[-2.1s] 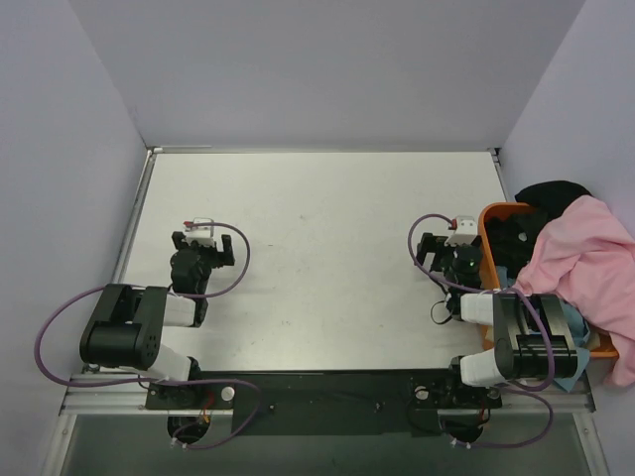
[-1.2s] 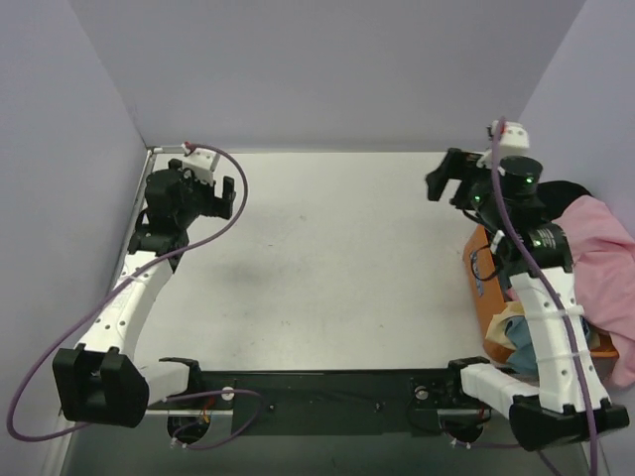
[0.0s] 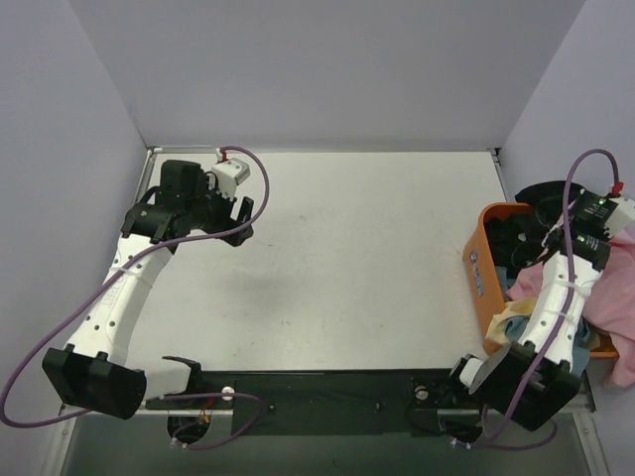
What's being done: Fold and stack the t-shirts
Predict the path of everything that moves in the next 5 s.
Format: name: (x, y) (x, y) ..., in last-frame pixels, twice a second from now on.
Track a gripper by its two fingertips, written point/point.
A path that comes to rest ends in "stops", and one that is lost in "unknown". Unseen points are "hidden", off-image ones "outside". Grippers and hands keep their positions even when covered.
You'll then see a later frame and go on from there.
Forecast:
pink t-shirt: (587, 282) (550, 233) (407, 203) (290, 240) (298, 241) (297, 240) (301, 243) (303, 246) (309, 228) (320, 197) (309, 238)
robot's left gripper: (228, 217)/(253, 232) (230, 210)/(255, 224) (183, 163)/(218, 168) (168, 146)/(202, 154) (219, 226)/(240, 239) (207, 238)/(228, 248) (214, 249)/(230, 258) (214, 246)/(228, 255) (216, 260)/(216, 260) (157, 144)/(157, 144) (122, 160)/(122, 160)
robot's right gripper: (567, 248)/(570, 251) (579, 161)/(584, 163) (299, 102)/(302, 99) (347, 179)/(353, 182) (373, 234)/(393, 241) (368, 267)/(371, 267) (374, 226)/(377, 226) (375, 229)/(378, 230) (387, 219)/(390, 219) (471, 165)/(474, 164) (478, 216)/(481, 216)

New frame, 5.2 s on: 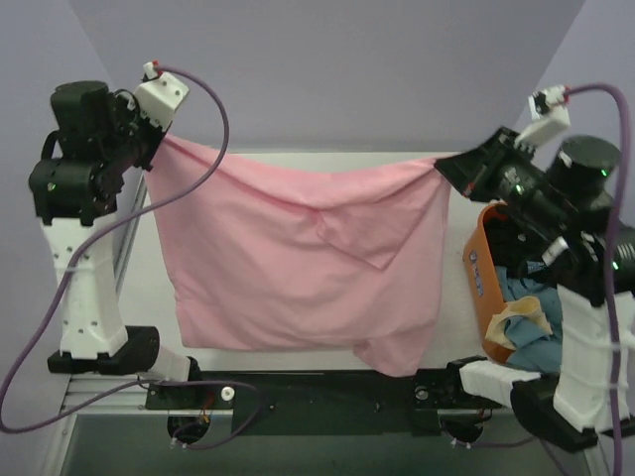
pink t-shirt: (304, 258) (315, 168) (321, 192) (317, 233) (317, 242) (316, 250) (316, 265) (315, 265) (317, 262) (317, 261) (318, 269)
robot's left gripper: (151, 133)/(151, 133) (142, 63)/(142, 63) (193, 203)/(193, 203) (210, 278)/(210, 278) (211, 288)/(211, 288) (210, 294)/(210, 294) (201, 320)/(201, 320) (213, 284)/(213, 284) (216, 276)/(216, 276) (198, 249)/(209, 260) (203, 305)/(208, 310)
robot's right gripper: (435, 158)/(438, 159) (423, 78)/(425, 80) (401, 210)/(403, 212) (397, 260)/(403, 263) (385, 298)/(410, 305) (374, 332)/(377, 333) (397, 349)/(400, 350) (395, 282)/(398, 283) (395, 273)/(398, 274) (407, 273)/(420, 274) (420, 313)/(424, 314)

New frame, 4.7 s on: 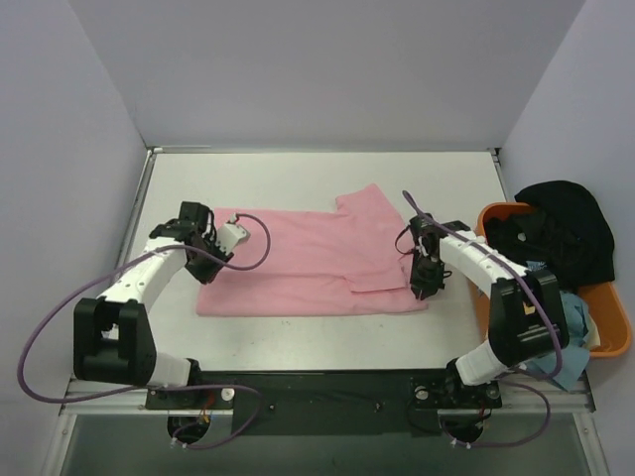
pink t-shirt: (317, 261) (319, 276) (319, 280) (319, 280) (319, 280) (317, 280) (317, 280) (316, 281) (312, 299) stops
robot's left gripper: (207, 275)/(212, 280) (204, 314)/(209, 320) (199, 233)/(215, 245) (216, 215)/(234, 218) (219, 218)/(237, 220) (212, 218)/(229, 220) (217, 226)/(218, 226) (217, 231)/(217, 231) (205, 278)/(205, 278) (202, 282)/(202, 282) (193, 264)/(197, 268)
robot's right gripper: (417, 297)/(422, 298) (422, 323)/(426, 324) (398, 221)/(423, 226) (381, 205)/(399, 210) (365, 206)/(370, 208) (372, 207)/(375, 208) (370, 208)/(373, 209) (379, 217)/(382, 218) (391, 282)/(394, 282) (389, 286)/(392, 286) (392, 275)/(403, 277)

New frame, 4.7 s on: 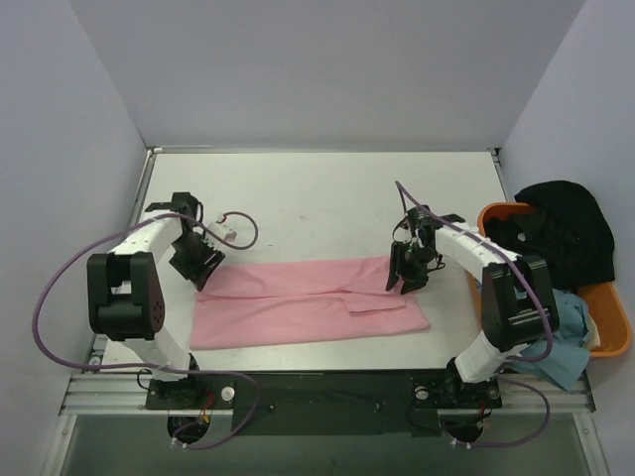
pink t-shirt: (310, 302) (310, 303) (310, 303) (311, 304) (311, 304) (311, 304) (311, 305) (311, 305) (311, 304) (312, 297) (315, 286)
robot's left gripper: (189, 278)/(202, 289) (211, 270)/(213, 271) (205, 289)/(208, 291) (210, 243)/(223, 254) (204, 267)/(211, 274) (230, 244)/(239, 254) (235, 268)/(238, 272) (196, 294)/(199, 298) (196, 252)/(206, 260) (203, 253)/(214, 260) (207, 256)/(217, 263)
robot's right gripper: (388, 288)/(401, 292) (387, 269)/(390, 270) (396, 298)/(399, 299) (397, 257)/(408, 261) (395, 268)/(398, 269) (403, 272)/(406, 273) (405, 278)/(407, 279) (405, 279)/(408, 280) (416, 268)/(431, 272) (415, 324)/(419, 325) (411, 258)/(414, 259)

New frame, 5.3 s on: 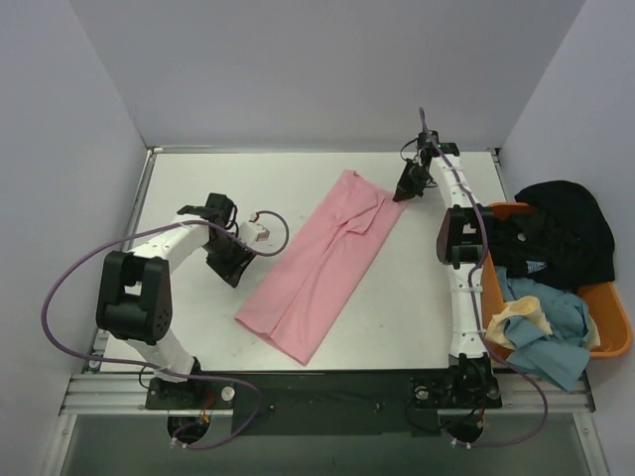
pink t-shirt: (323, 266) (328, 263) (335, 266) (348, 258) (351, 252) (351, 252) (351, 252) (350, 254) (348, 253) (349, 240) (349, 226)
robot's left gripper: (227, 277)/(236, 286) (244, 300)/(251, 309) (265, 318)/(268, 328) (288, 324)/(289, 337) (280, 307)/(280, 324) (315, 321)/(300, 343) (321, 331)/(311, 343) (315, 339)/(314, 341) (313, 350)/(313, 350) (324, 276)/(324, 276) (317, 232)/(317, 232)
robot's right gripper: (394, 200)/(396, 201) (395, 176)/(403, 183) (392, 197)/(399, 204) (384, 176)/(385, 178) (381, 168)/(393, 184) (378, 280)/(398, 287) (383, 343)/(401, 348) (384, 329)/(403, 336) (387, 347)/(390, 348) (381, 275)/(384, 276) (384, 240)/(386, 241)

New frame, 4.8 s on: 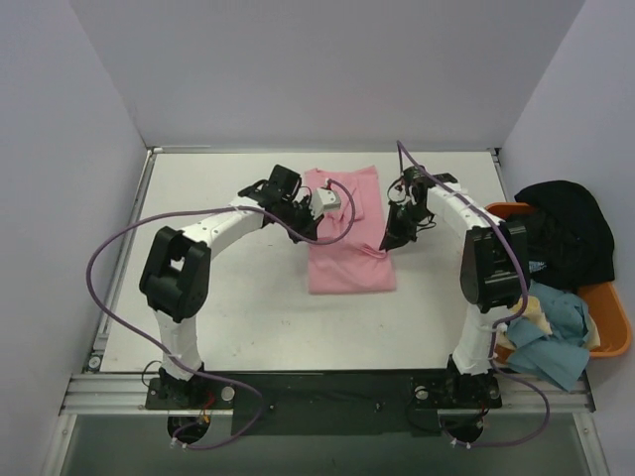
pink t-shirt: (348, 231) (349, 222) (349, 221) (349, 221) (352, 225) (353, 226) (353, 226) (352, 253) (336, 304) (332, 312) (332, 296)
robot's left gripper: (317, 239)/(317, 239) (316, 231)/(316, 231) (309, 199)/(318, 211) (325, 235)/(328, 240) (321, 266)/(322, 275) (319, 270)/(314, 291) (318, 279)/(318, 280) (310, 293)/(310, 293) (284, 334)/(284, 334) (299, 275)/(299, 275) (301, 258)/(301, 258)
robot's right gripper: (381, 249)/(383, 250) (383, 237)/(386, 238) (406, 222)/(414, 225) (380, 247)/(383, 248) (387, 265)/(393, 268) (387, 285)/(402, 294) (388, 285)/(390, 287) (387, 306)/(390, 307) (376, 353)/(380, 354) (381, 288)/(384, 289) (375, 265)/(379, 267)

